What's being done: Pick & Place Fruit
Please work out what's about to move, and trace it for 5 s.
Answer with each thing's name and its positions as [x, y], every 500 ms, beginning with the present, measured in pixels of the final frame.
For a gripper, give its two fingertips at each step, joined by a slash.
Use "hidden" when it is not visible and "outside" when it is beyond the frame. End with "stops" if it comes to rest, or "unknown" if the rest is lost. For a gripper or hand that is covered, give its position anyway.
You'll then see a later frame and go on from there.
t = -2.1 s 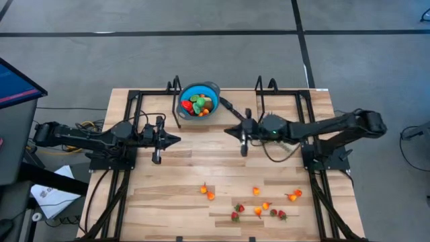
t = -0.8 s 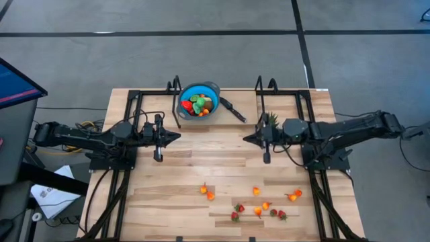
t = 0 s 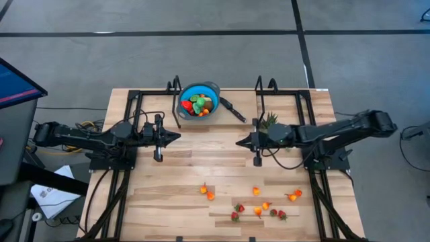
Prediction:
robot's right gripper: [236, 144]/[236, 144] [239, 145]/[239, 145] [255, 138]/[255, 138] [258, 139]/[258, 139] [258, 141]/[258, 141] stops

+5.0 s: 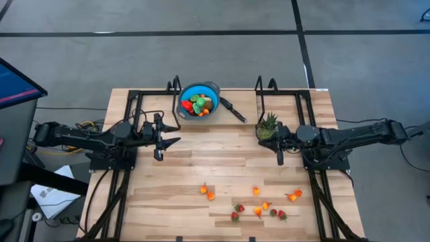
robot's right gripper: [258, 143]/[258, 143] [259, 146]/[259, 146] [259, 150]/[259, 149] [260, 155]/[260, 149] [265, 165]/[265, 162] [270, 169]/[270, 167] [270, 170]/[270, 167] [270, 170]/[270, 167] [265, 165]/[266, 163] [264, 162]/[264, 161] [272, 172]/[272, 171]

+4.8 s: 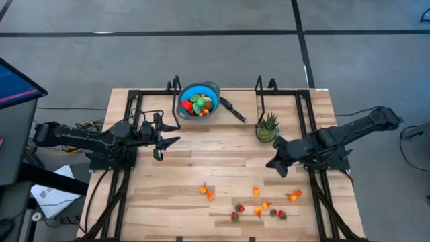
robot's right gripper: [266, 166]/[266, 165] [288, 180]/[288, 179] [299, 186]/[299, 185] [301, 186]/[302, 185] [303, 188]/[303, 185] [307, 193]/[308, 183] [303, 193]/[302, 182] [300, 198]/[300, 188] [299, 198]/[299, 189] stops

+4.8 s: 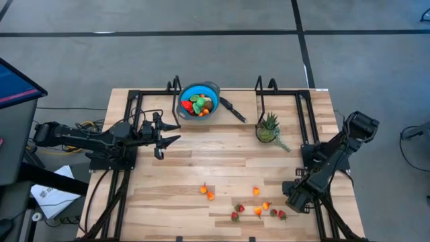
orange pepper: hidden hidden hidden hidden hidden [243, 151] [215, 123] [201, 97] [202, 93] hidden hidden
robot's right gripper: [299, 197]/[299, 191] [299, 197]/[299, 191] [299, 197]/[299, 191] [294, 193]/[295, 189] [279, 185]/[280, 181] [240, 155]/[241, 150] [209, 127]/[210, 122] [199, 101]/[201, 97] [200, 97]/[203, 91] [202, 97]/[205, 91] [206, 112]/[206, 111]

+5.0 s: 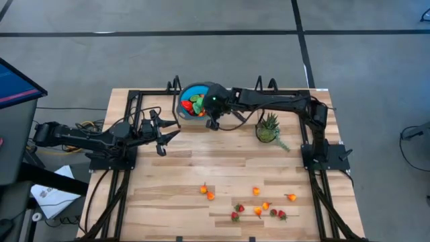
robot's right gripper: [206, 112]/[206, 111] [203, 123]/[203, 123] [216, 127]/[216, 127] [233, 130]/[233, 130] [249, 150]/[249, 150] [269, 174]/[269, 174] [296, 184]/[296, 184] [300, 190]/[301, 186] [295, 194]/[297, 189] [291, 198]/[294, 193] [291, 199]/[293, 194]

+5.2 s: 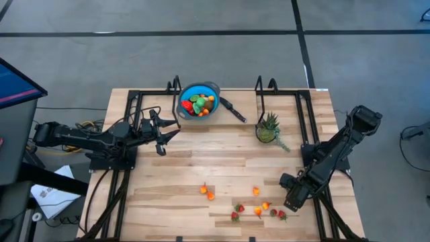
orange pepper: hidden hidden hidden hidden [251, 169] [229, 123] [214, 115] [201, 104] [196, 93] hidden [196, 113]
robot's right gripper: [291, 199]/[293, 194] [291, 198]/[293, 195] [290, 200]/[292, 196] [279, 194]/[280, 190] [250, 173]/[251, 168] [226, 126]/[227, 122] [217, 113]/[219, 109] [196, 107]/[198, 103] [197, 95]/[200, 92] [198, 97]/[203, 90] [209, 106]/[210, 103]

